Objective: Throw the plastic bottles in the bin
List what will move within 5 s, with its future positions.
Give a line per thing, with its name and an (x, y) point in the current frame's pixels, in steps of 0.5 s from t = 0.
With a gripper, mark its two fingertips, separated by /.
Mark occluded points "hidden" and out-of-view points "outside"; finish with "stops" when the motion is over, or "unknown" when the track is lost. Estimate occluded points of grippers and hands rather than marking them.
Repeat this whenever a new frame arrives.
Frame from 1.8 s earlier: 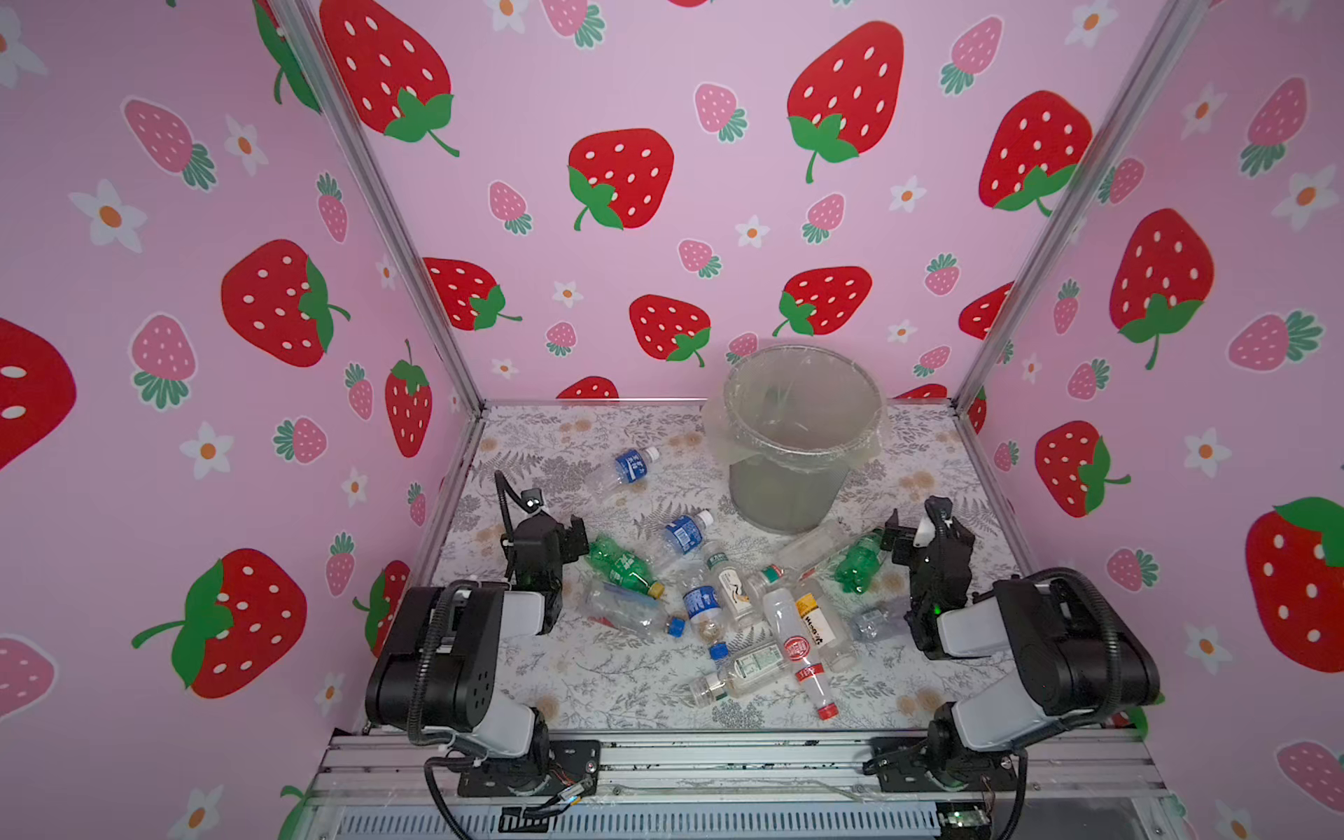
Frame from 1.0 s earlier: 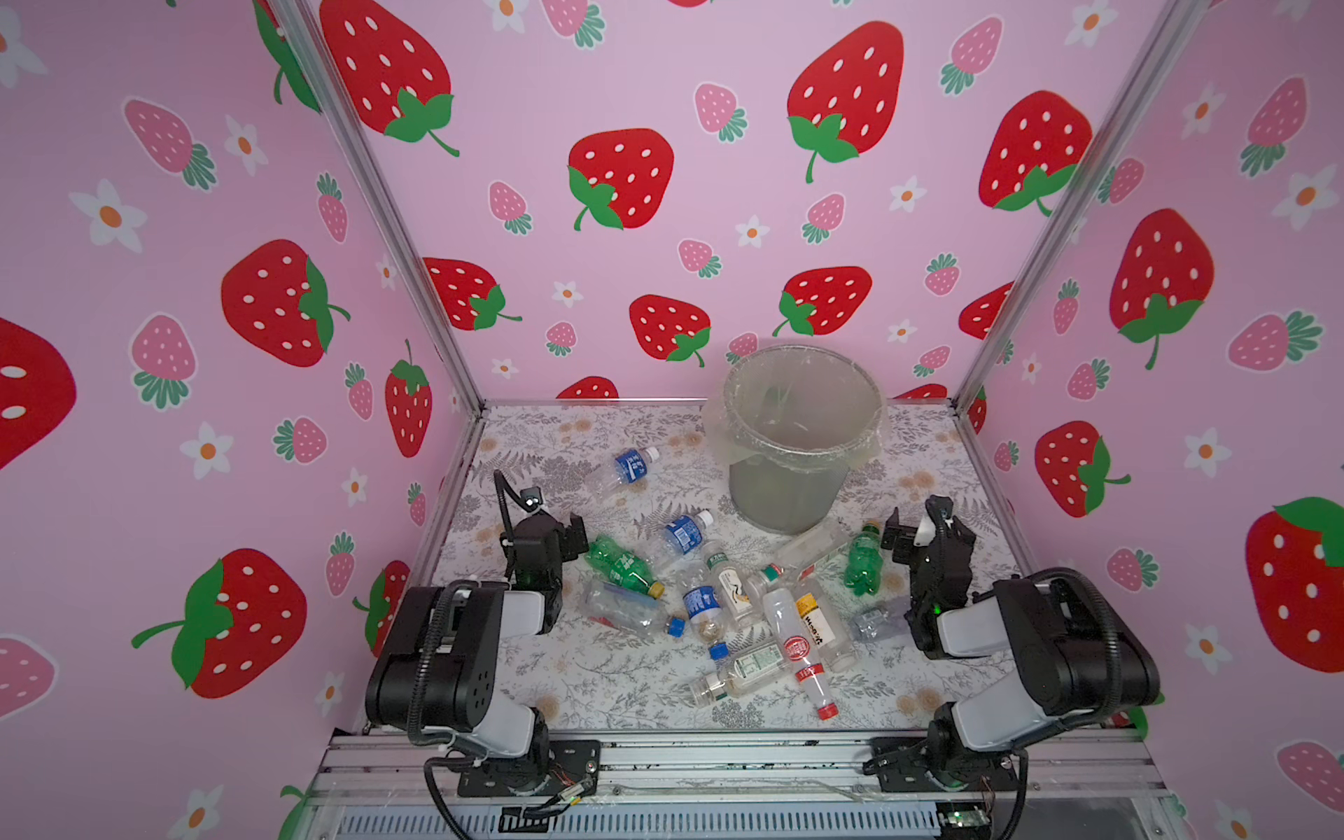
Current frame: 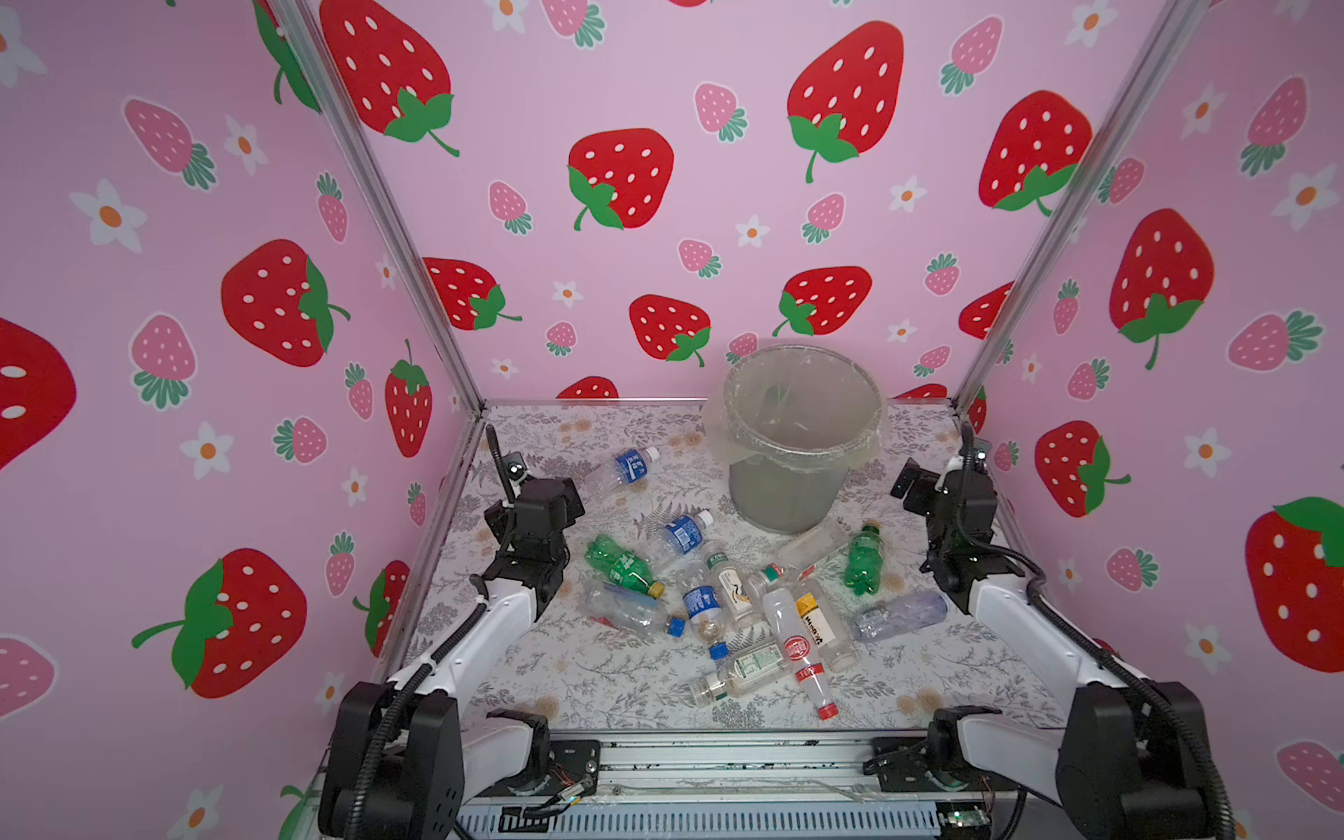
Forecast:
green plastic bottle: (863, 561) (863, 561) (863, 561) (867, 561) (867, 557) (876, 550) (905, 525) (929, 507) (930, 505) (915, 442) (851, 406)
left gripper: (538, 481)/(575, 483) (608, 501)/(629, 500) (627, 519)/(645, 513) (628, 524)/(647, 520) (630, 528)/(648, 524) stops
right gripper: (905, 464)/(937, 472) (877, 512)/(896, 522) (863, 541)/(878, 555) (856, 551)/(877, 559) (853, 554)/(878, 559) (861, 549)/(886, 554) (887, 534)/(917, 539) (907, 521)/(943, 528) (907, 517)/(948, 525) (893, 455)/(935, 463) (877, 389)/(916, 400)

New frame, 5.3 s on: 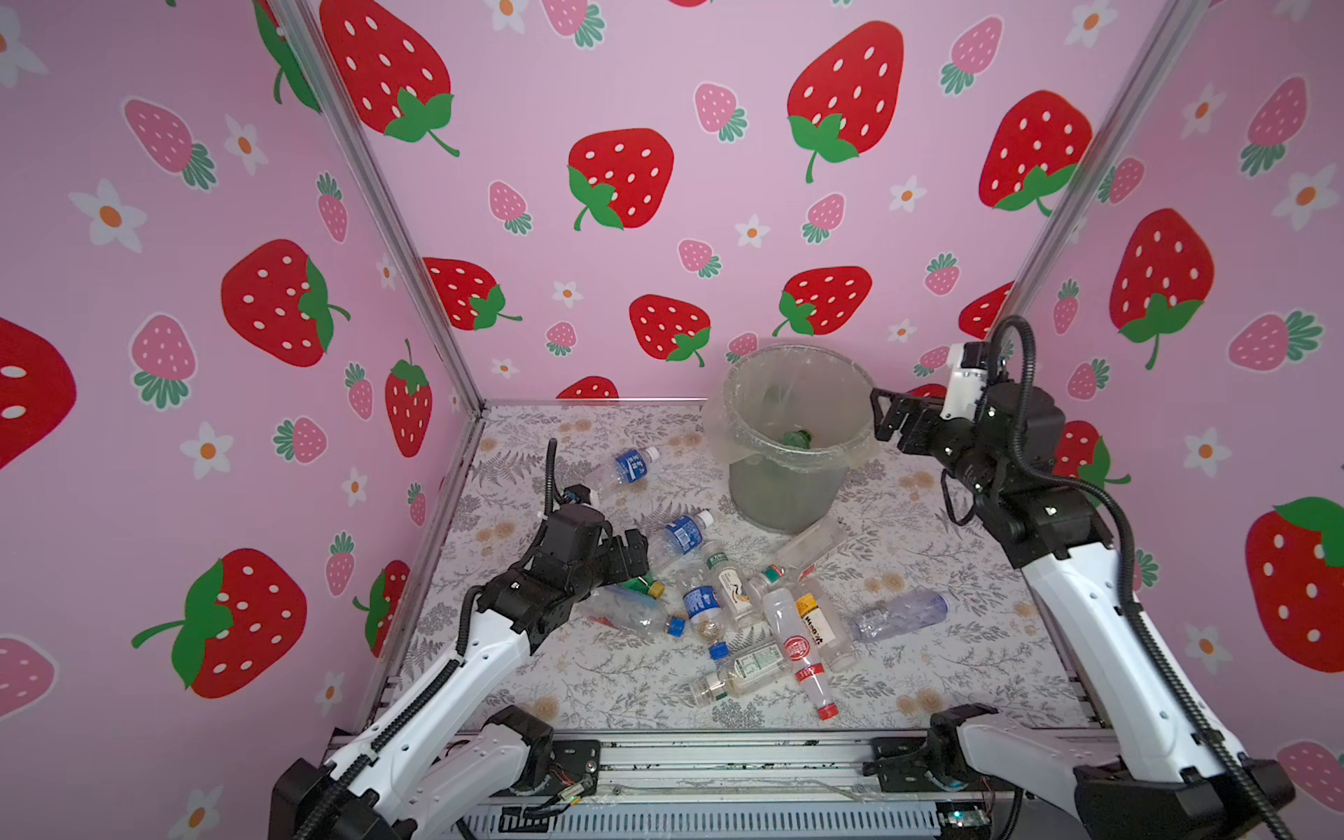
clear bottle with blue cap: (634, 611) (634, 611) (634, 611) (634, 611) (634, 612) (632, 619) (624, 638) (622, 640) (618, 634) (621, 610) (634, 574)
left gripper: (624, 538)/(645, 533) (616, 565)/(635, 551) (607, 591)/(624, 569) (593, 610)/(616, 583) (598, 618)/(622, 589) (598, 626)/(624, 601) (596, 639)/(622, 614) (595, 640)/(622, 615) (594, 630)/(622, 609) (602, 601)/(628, 583) (620, 560)/(638, 543)
right gripper: (874, 393)/(909, 405) (883, 458)/(909, 471) (890, 516)/(909, 528) (890, 523)/(909, 536) stops

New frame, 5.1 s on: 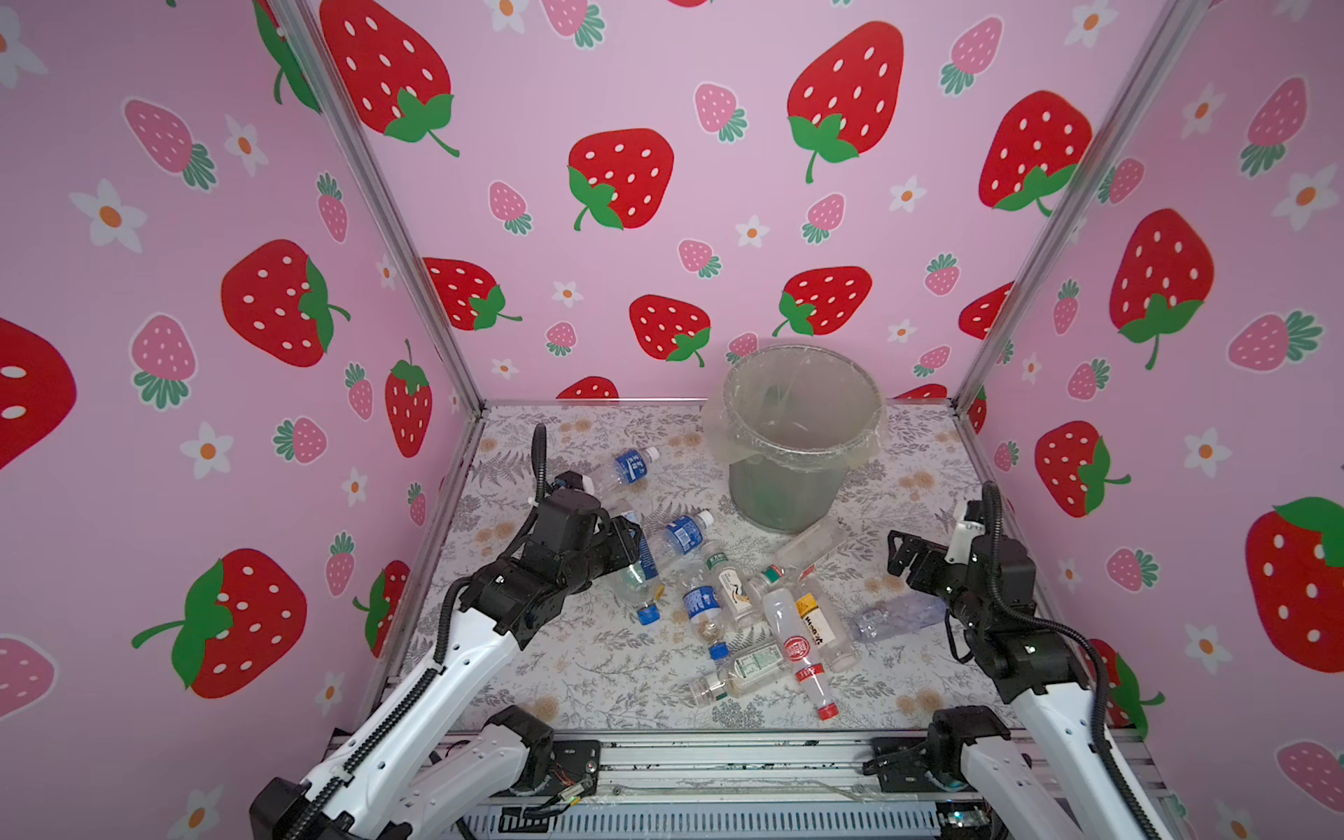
clear bottle with blue cap: (636, 567) (669, 512) (710, 446) (783, 337) (804, 435) hidden hidden hidden hidden hidden hidden
left gripper: (624, 552)/(641, 535) (659, 501)/(675, 483) (703, 439)/(720, 418) (784, 332)/(801, 306) (739, 404)/(759, 383) (657, 476)/(679, 458) (621, 512)/(639, 503) (608, 506)/(627, 496) (594, 502)/(614, 495) stops
right gripper: (888, 533)/(909, 544) (889, 532)/(909, 543) (890, 531)/(910, 542) (890, 531)/(911, 542) (891, 531)/(911, 543) (887, 536)/(905, 547) (891, 541)/(907, 548) (897, 563)/(917, 549) (891, 588)/(918, 568) (887, 596)/(913, 593) (884, 594)/(909, 622)

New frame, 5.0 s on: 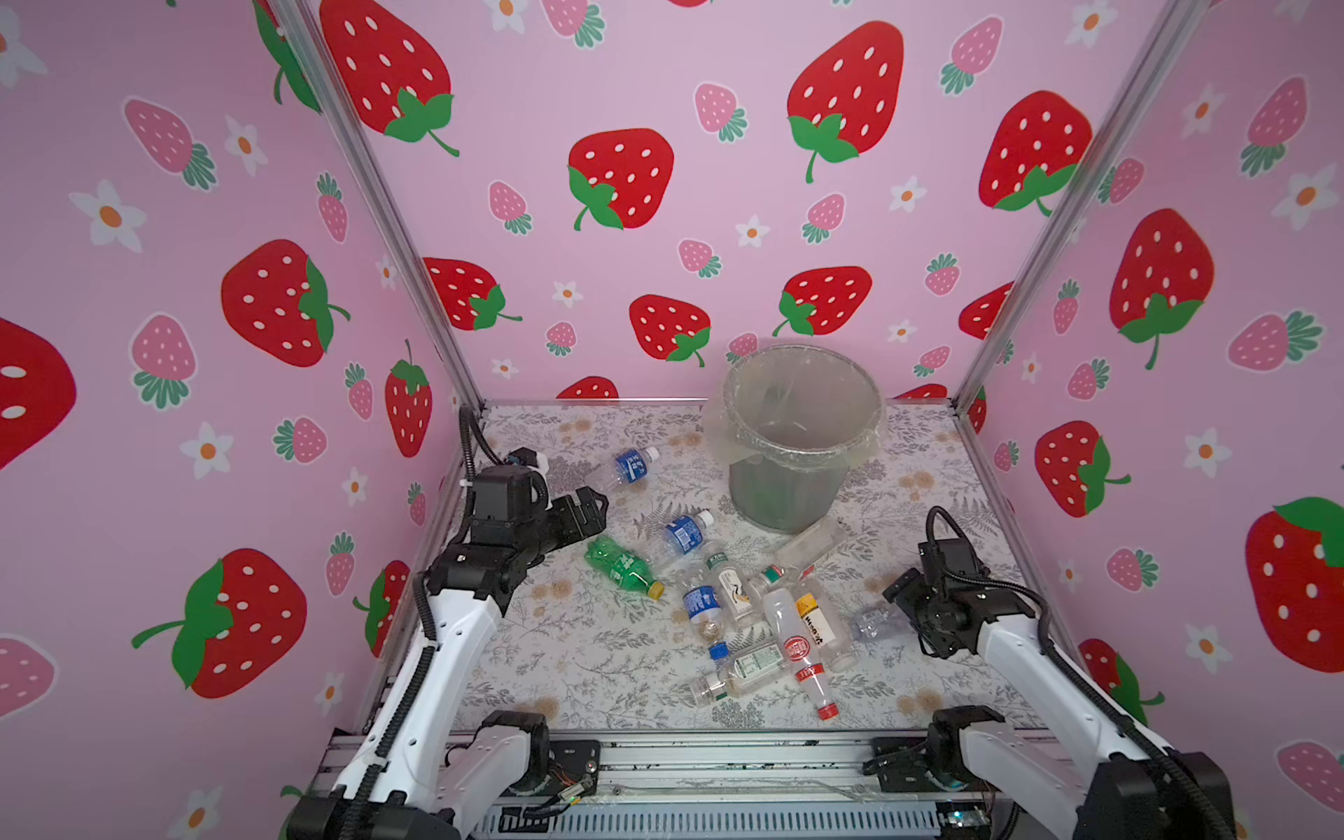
clear bottle with white cap: (899, 615) (899, 613) (900, 612) (908, 598) (923, 565) (937, 525) (935, 508) (929, 467) (920, 424) hidden hidden
right gripper: (884, 594)/(909, 622) (886, 595)/(909, 622) (888, 596)/(911, 620) (897, 585)/(920, 606) (913, 555)/(939, 574) (926, 519)/(960, 540) (924, 507)/(965, 520) (920, 465)/(960, 474) (899, 407)/(938, 420) (873, 400)/(910, 416) (870, 455)/(901, 472)

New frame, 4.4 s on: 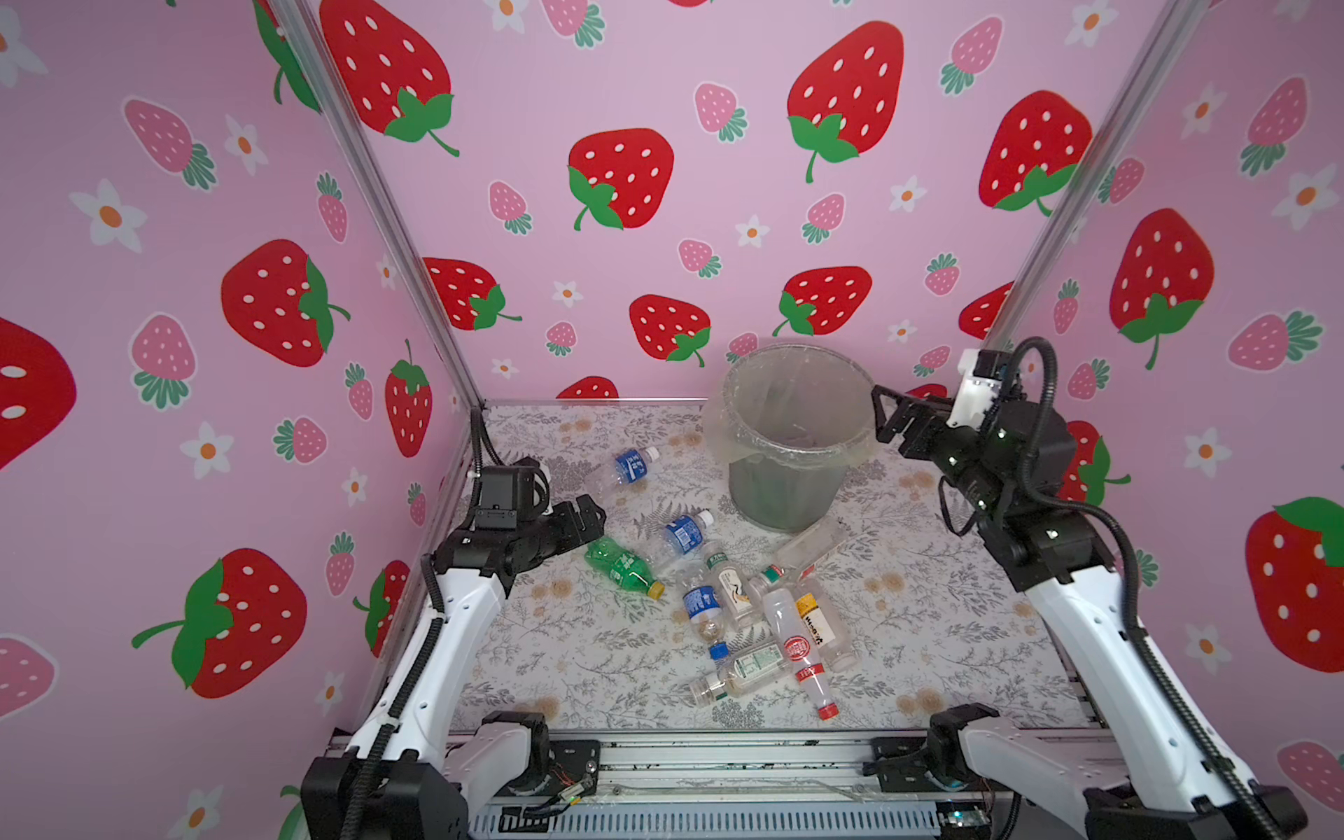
left gripper: (584, 510)/(603, 504) (571, 505)/(591, 509) (558, 500)/(579, 514) (554, 498)/(575, 522) (586, 512)/(607, 538) (611, 567)/(632, 546) (613, 571)/(638, 550) (612, 577)/(640, 554) (608, 582)/(638, 556) (605, 577)/(635, 553) (602, 564)/(628, 544)
right gripper: (874, 388)/(911, 405) (871, 444)/(903, 461) (868, 499)/(895, 516) (865, 545)/(888, 562) (861, 552)/(884, 569) stops

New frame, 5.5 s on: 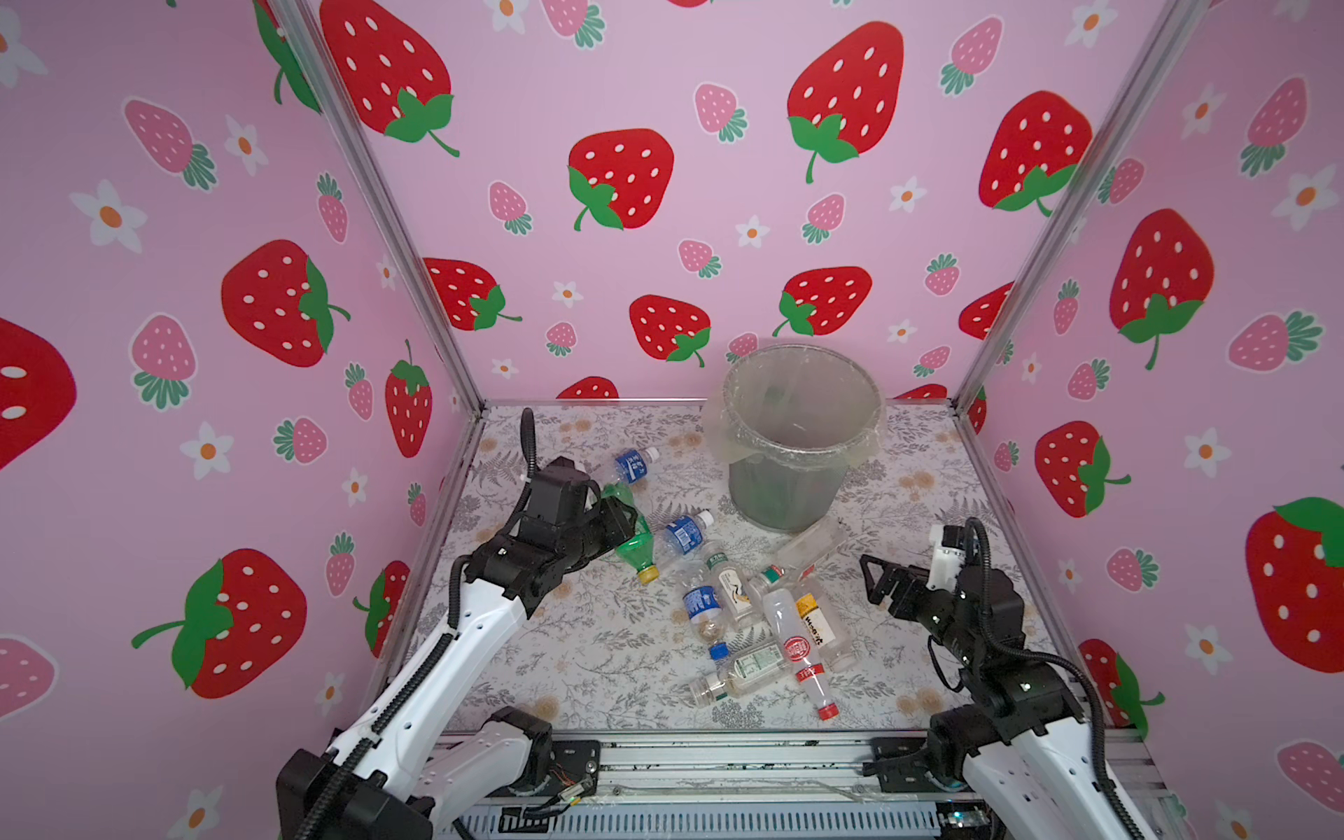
green plastic bottle: (630, 531) (632, 519) (691, 391) (761, 382) (773, 438) stops
left gripper: (617, 527)/(636, 512) (619, 519)/(641, 498) (682, 393)/(705, 374) (739, 351)/(760, 330) (703, 391)/(721, 372) (622, 455)/(636, 441) (593, 485)/(608, 473) (587, 508)/(604, 502) stops
right gripper: (861, 556)/(884, 571) (863, 554)/(886, 569) (865, 554)/(888, 569) (867, 552)/(890, 567) (867, 552)/(889, 567) (860, 555)/(882, 569) (851, 570)/(868, 581) (838, 580)/(854, 593) (821, 597)/(834, 617) (808, 614)/(821, 637) (806, 615)/(819, 640)

